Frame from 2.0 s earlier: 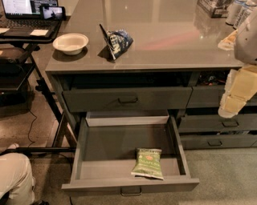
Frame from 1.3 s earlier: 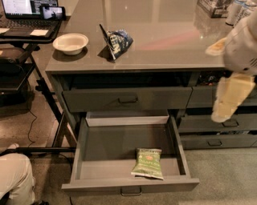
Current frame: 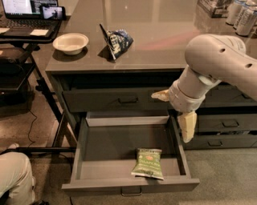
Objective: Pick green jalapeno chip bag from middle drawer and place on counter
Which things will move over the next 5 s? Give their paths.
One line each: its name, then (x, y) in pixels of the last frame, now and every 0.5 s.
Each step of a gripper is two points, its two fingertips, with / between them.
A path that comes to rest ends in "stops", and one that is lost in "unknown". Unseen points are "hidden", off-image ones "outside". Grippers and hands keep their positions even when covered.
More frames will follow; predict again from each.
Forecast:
robot gripper: (152, 96)/(186, 141) (150, 108)/(185, 147) (146, 123)/(184, 155) (144, 125)/(183, 154) (141, 127)/(181, 155) (136, 133)/(175, 155) (135, 139)/(171, 157) (134, 142)/(169, 160) (133, 144)/(167, 163) (130, 149)/(164, 167) (128, 154)/(163, 171)

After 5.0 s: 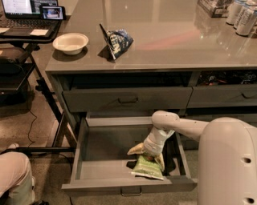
green jalapeno chip bag: (148, 163) (147, 164) (147, 165) (143, 164) (138, 163) (134, 156) (131, 140) (126, 123) (125, 108) (124, 92) (132, 76)
robot gripper: (128, 154)/(163, 171) (132, 159)/(158, 171) (136, 163)/(153, 168) (133, 162)/(150, 167) (126, 160)/(145, 164) (121, 154)/(142, 155) (117, 140)/(140, 137) (111, 123)/(136, 119) (110, 108)/(135, 104) (108, 93)/(134, 88) (116, 77)/(143, 73)

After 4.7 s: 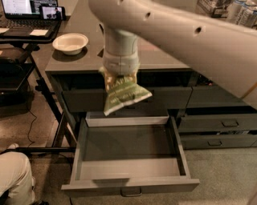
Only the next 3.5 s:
green jalapeno chip bag: (123, 87) (136, 70) (149, 52) (150, 42) (149, 40) (152, 39) stops
robot gripper: (108, 88)/(134, 83) (121, 71)/(148, 68) (134, 54)/(162, 54) (136, 44)/(163, 46) (136, 42)/(162, 45) (139, 41)/(163, 44) (142, 41)/(164, 44) (142, 40)/(163, 44)

